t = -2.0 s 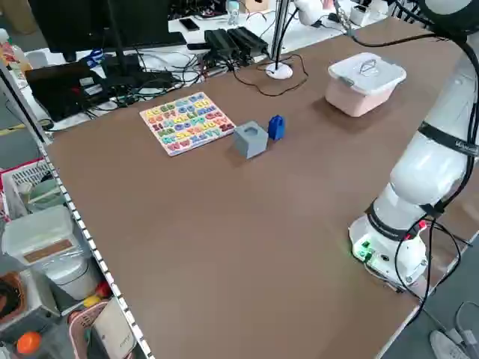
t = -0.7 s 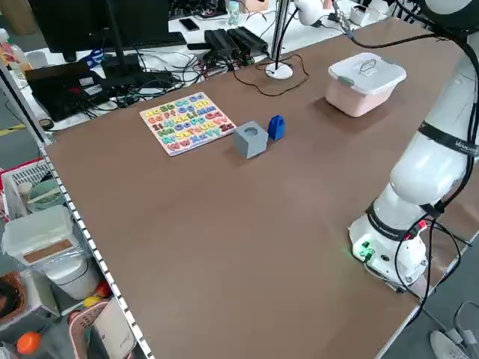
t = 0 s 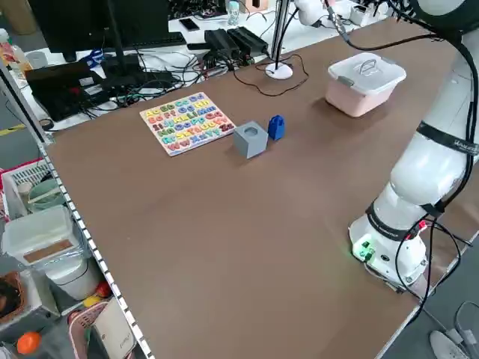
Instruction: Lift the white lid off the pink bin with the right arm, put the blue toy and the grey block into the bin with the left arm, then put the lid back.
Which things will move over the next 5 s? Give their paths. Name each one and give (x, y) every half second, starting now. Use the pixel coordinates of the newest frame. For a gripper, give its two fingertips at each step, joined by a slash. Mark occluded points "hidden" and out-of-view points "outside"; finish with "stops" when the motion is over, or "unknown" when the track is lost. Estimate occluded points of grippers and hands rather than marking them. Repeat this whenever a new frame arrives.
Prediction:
white lid with handle: (367, 72) (367, 72) (367, 72) (367, 72) (367, 72) (367, 72) (367, 72) (367, 72) (367, 69) (366, 64) (373, 51)
right gripper: (374, 16)/(397, 20) (365, 40)/(388, 44) (359, 55)/(382, 59) (357, 55)/(380, 59) (355, 54)/(377, 58) (355, 56)/(376, 60) (355, 58)/(376, 62) (357, 60)/(377, 64) (361, 58)/(376, 60) (366, 52)/(373, 53) (374, 39)/(378, 40)

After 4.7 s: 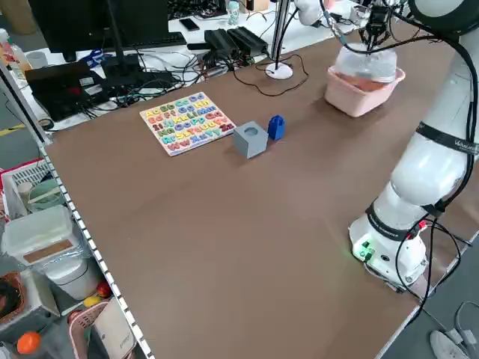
white lid with handle: (366, 62) (377, 43) (388, 25) (396, 21) (403, 21) (406, 21) (403, 20) (399, 20) hidden hidden hidden
blue toy: (276, 127) (276, 127) (276, 127) (276, 127) (276, 127) (277, 122) (281, 108) (284, 94) (306, 84) (340, 76) (361, 72)
left gripper: outside outside (250, 51)/(273, 52) (257, 75)/(279, 75) (266, 105)/(286, 102) (273, 116)/(290, 113) (277, 101)/(290, 98) (281, 85)/(290, 84) (304, 75)/(311, 74) (340, 68)/(346, 66) (353, 62)/(359, 60)
right gripper: (368, 49)/(372, 50) (378, 33)/(382, 33) (388, 16)/(392, 17) (394, 13)/(398, 14) (400, 13)/(404, 14) (403, 13)/(406, 14) (400, 12)/(404, 13) (398, 11)/(402, 12) outside outside outside

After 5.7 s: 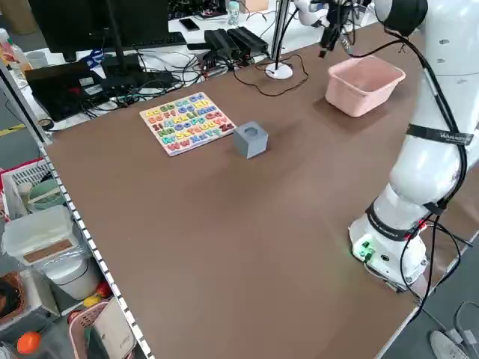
grey block with hole: (251, 139) (251, 139) (251, 139) (251, 139) (250, 138) (258, 128) (296, 81) (322, 67) (340, 76) (358, 85) (358, 90)
left gripper: (322, 57)/(331, 51) (287, 84)/(299, 77) (251, 111)/(268, 103) (251, 125)/(268, 118) (252, 131)/(264, 124) (261, 120)/(267, 116) (299, 71)/(304, 67) (325, 53)/(331, 49) (344, 55)/(351, 50) (364, 56)/(372, 51) (338, 39)/(347, 34)

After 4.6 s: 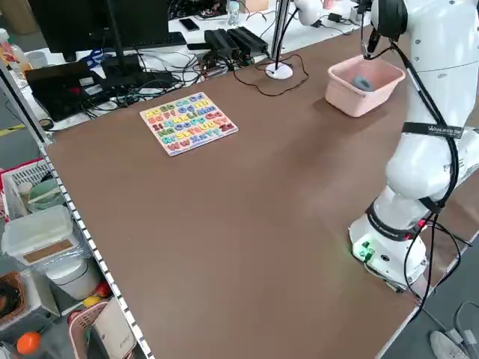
white lid with handle: hidden hidden hidden hidden (367, 62) (367, 71) stops
left gripper: (367, 57)/(376, 51) (331, 34)/(340, 30) outside outside outside outside outside outside outside outside outside
right gripper: outside outside outside outside (369, 53)/(372, 54) (367, 63)/(371, 64) (367, 64)/(370, 64) (367, 64)/(370, 65) (367, 65)/(370, 66) (361, 67)/(375, 70) (362, 62)/(381, 65)

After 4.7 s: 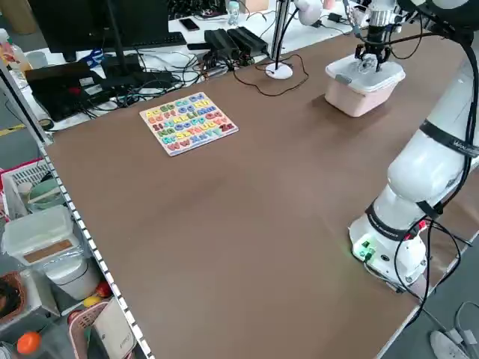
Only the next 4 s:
right gripper: (359, 67)/(377, 71) (364, 58)/(383, 62) (370, 49)/(389, 52) (375, 40)/(394, 43) outside outside outside outside outside

